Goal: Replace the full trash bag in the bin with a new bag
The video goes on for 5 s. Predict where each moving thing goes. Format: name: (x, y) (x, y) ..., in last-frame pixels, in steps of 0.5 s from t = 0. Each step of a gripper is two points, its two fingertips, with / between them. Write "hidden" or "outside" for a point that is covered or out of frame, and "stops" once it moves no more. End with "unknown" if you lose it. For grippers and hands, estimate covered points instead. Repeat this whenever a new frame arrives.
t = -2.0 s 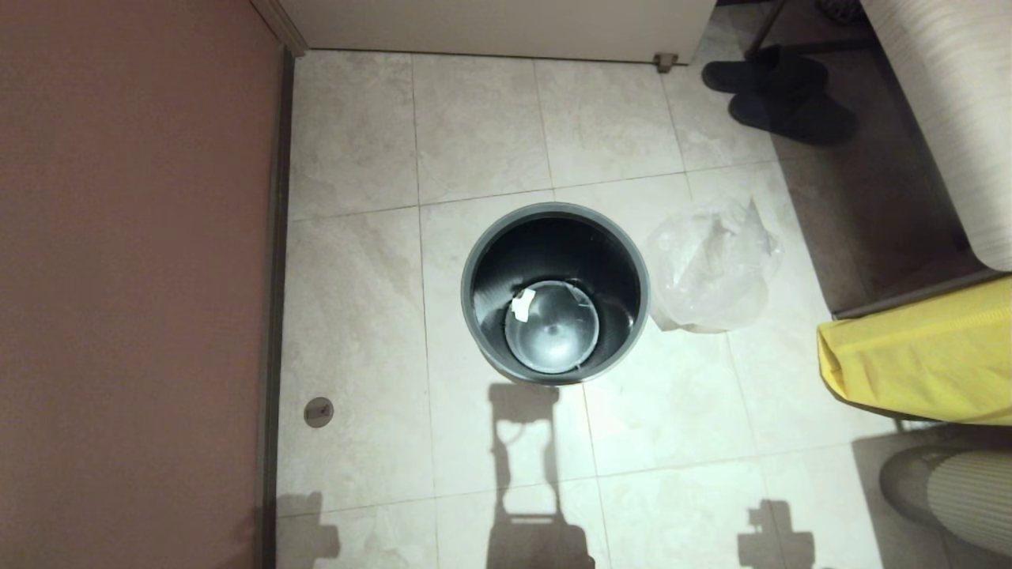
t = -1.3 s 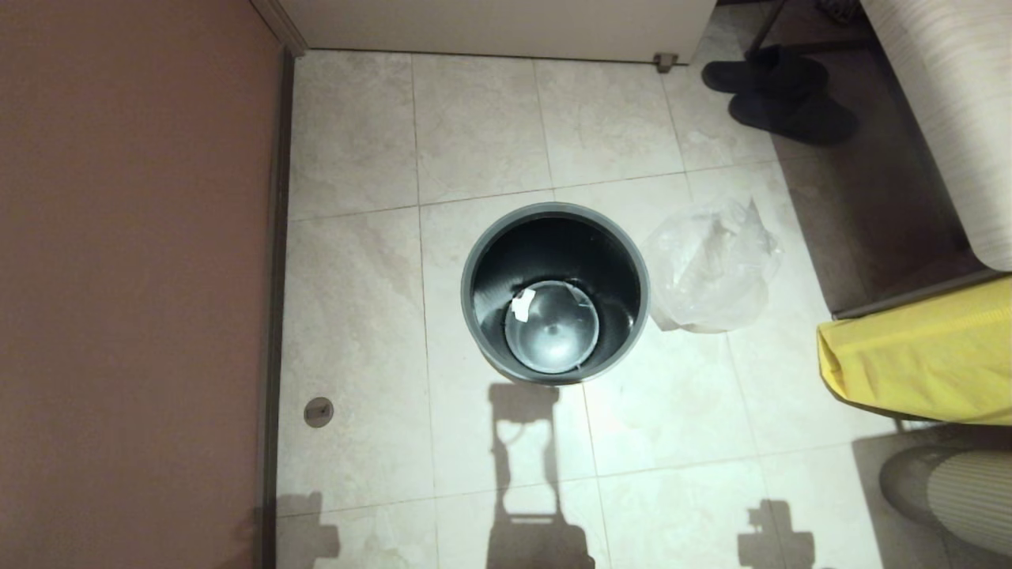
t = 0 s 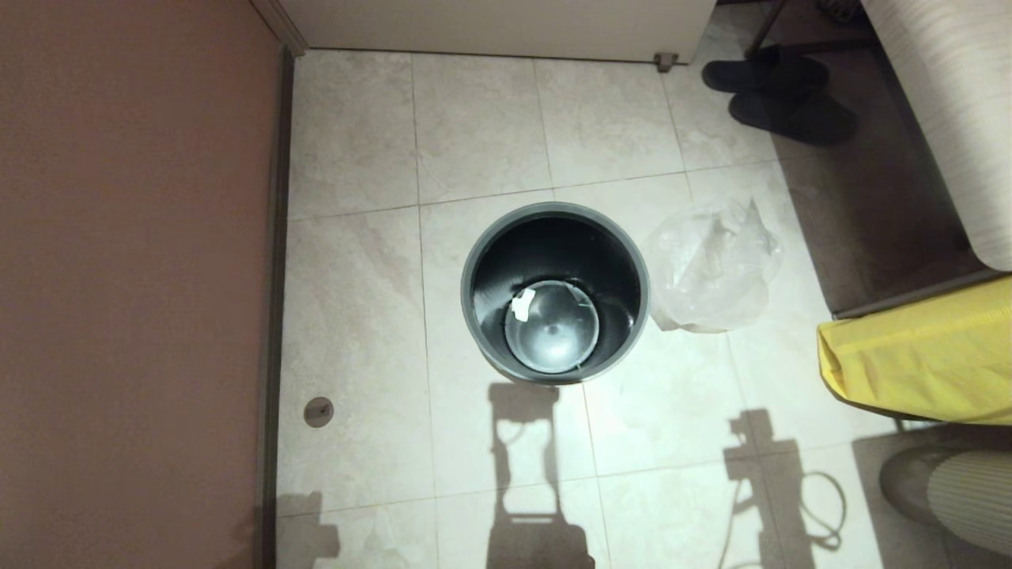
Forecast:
robot's right gripper: outside (1003, 272)/(1005, 272) (815, 208)/(817, 208) (719, 222)/(745, 216) (714, 241)/(764, 227) (727, 228)/(791, 217) (737, 258)/(809, 260) (707, 267)/(772, 273) (705, 262)/(767, 265) (730, 263)/(761, 264) (762, 260)/(763, 260)

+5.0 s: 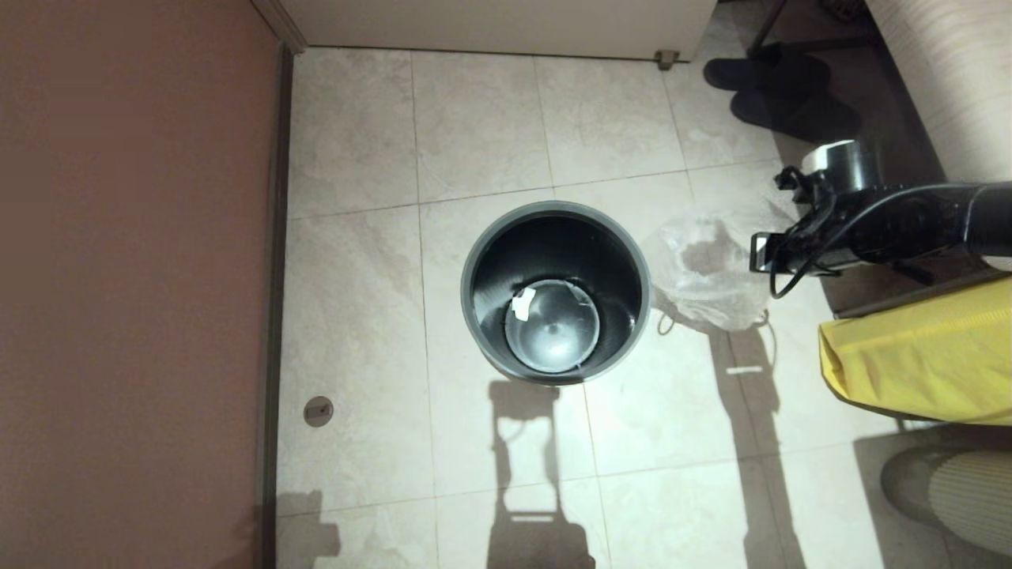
clear plastic trash bag: (719, 269) (740, 203) (761, 138) (736, 113) (620, 168) (554, 206) (543, 226) (536, 244) (533, 252) stops
robot's right gripper: (762, 260)/(763, 260) (813, 197)/(815, 198) (888, 72)/(890, 73) outside (683, 66)/(684, 68) (563, 154)/(564, 155) (566, 269)/(567, 269) (563, 314)/(565, 314) (563, 331)/(564, 331) (584, 329)/(586, 328) (595, 321)/(596, 321)

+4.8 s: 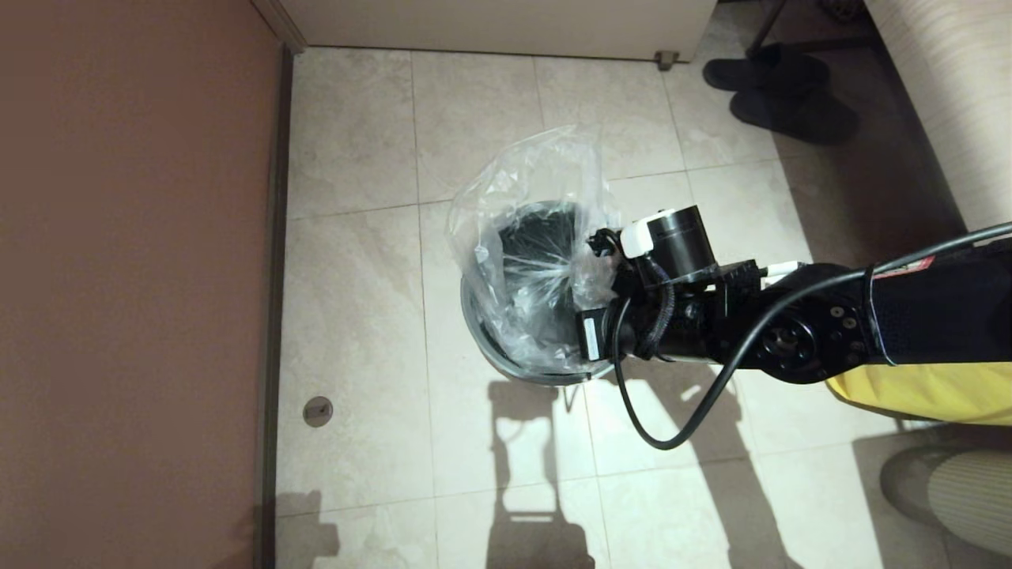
clear plastic trash bag: (536, 254) (540, 263) (544, 271) (548, 277) (550, 278) (553, 278) stops
robot's left gripper: outside outside outside outside outside outside outside outside outside outside (75, 468)/(77, 468)
robot's right gripper: (585, 326)/(587, 326) (608, 320)/(610, 320) (626, 356)/(628, 356) (611, 345)/(633, 345) (593, 331)/(653, 334) (590, 344)/(668, 352) (647, 345)/(710, 349) (679, 328)/(681, 328) (644, 297)/(646, 296) (670, 297)/(672, 296) (694, 299)/(696, 299)

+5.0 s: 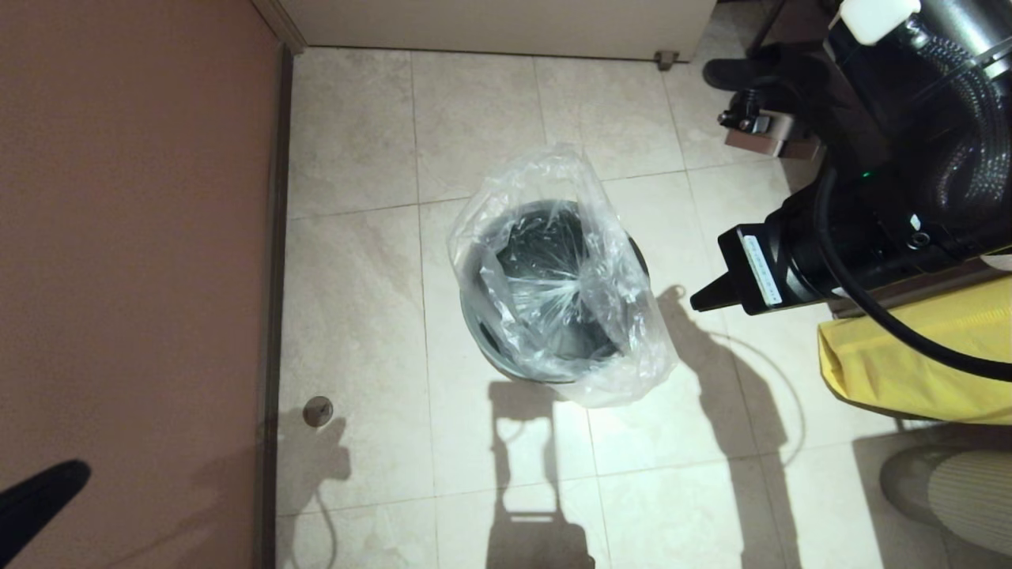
robot's left gripper: (75, 468)/(77, 468) (311, 347)/(312, 347) (400, 301)/(421, 296) (415, 263)/(455, 247) (439, 252)/(482, 230) (462, 243)/(462, 242) (456, 238)/(457, 237) (445, 234)/(446, 234) (437, 256)/(438, 255) (432, 262)/(434, 262) (429, 272)/(431, 272)
robot's right gripper: (694, 299)/(696, 299) (688, 302)/(689, 302) (671, 295)/(672, 295) (667, 295)/(668, 294) (668, 295)/(670, 295) (669, 295)/(671, 295) (672, 292)/(674, 291) (680, 278)/(682, 278) (656, 278)/(658, 278) (652, 303)/(654, 303) (679, 319)/(681, 318)

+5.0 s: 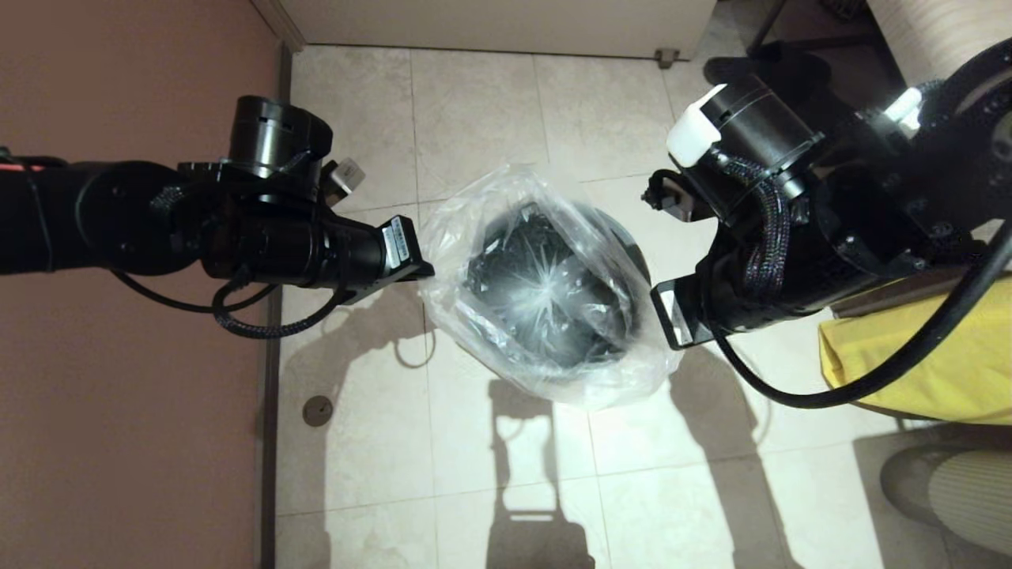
clear plastic trash bag: (549, 288) (551, 288) (553, 289) (552, 283) (552, 284) (550, 290) (550, 296) (548, 299) (541, 309) (533, 317) (531, 310)
robot's left gripper: (429, 272)/(431, 272) (436, 286)/(437, 285) (436, 291)/(438, 290) (427, 272)/(428, 272) (436, 273)/(437, 273) (442, 302)/(443, 302) (431, 328)/(432, 328) (430, 336)/(432, 336) (423, 349)/(425, 349) (418, 365)/(420, 365) (422, 351)/(423, 351)
robot's right gripper: (679, 319)/(681, 318) (682, 347)/(684, 346) (684, 375)/(686, 375) (641, 351)/(643, 350) (631, 332)/(633, 331) (637, 310)/(639, 310) (679, 312)/(681, 311) (666, 312)/(667, 312) (664, 332)/(665, 331) (654, 353)/(656, 352) (646, 333)/(647, 333)

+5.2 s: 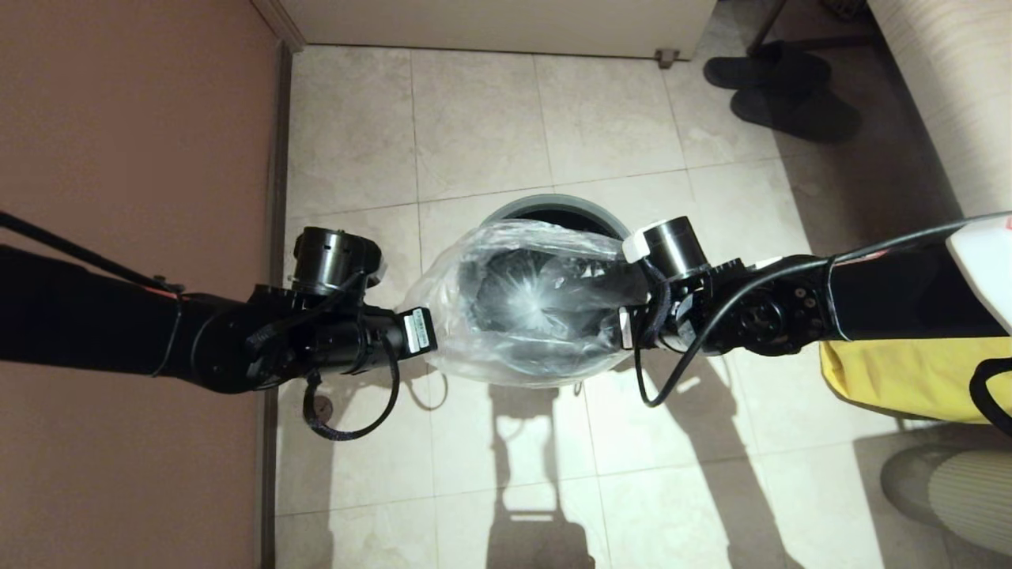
robot's left gripper: (427, 340)/(428, 339) (415, 328)/(421, 326) (380, 300)/(425, 285) (424, 275)/(426, 275) (456, 258)/(457, 258) (449, 233)/(450, 233) (450, 238)/(451, 238) (462, 246)/(463, 246) (456, 246)/(457, 246) (441, 233)/(442, 233) (428, 246)/(430, 246)
robot's right gripper: (647, 322)/(648, 322) (649, 319)/(650, 319) (650, 315)/(652, 315) (651, 315)/(652, 314) (650, 312)/(652, 312) (649, 313)/(651, 312) (648, 313)/(650, 313) (647, 314)/(649, 314) (649, 316)/(651, 316) (661, 311)/(663, 311) (655, 299)/(657, 299)

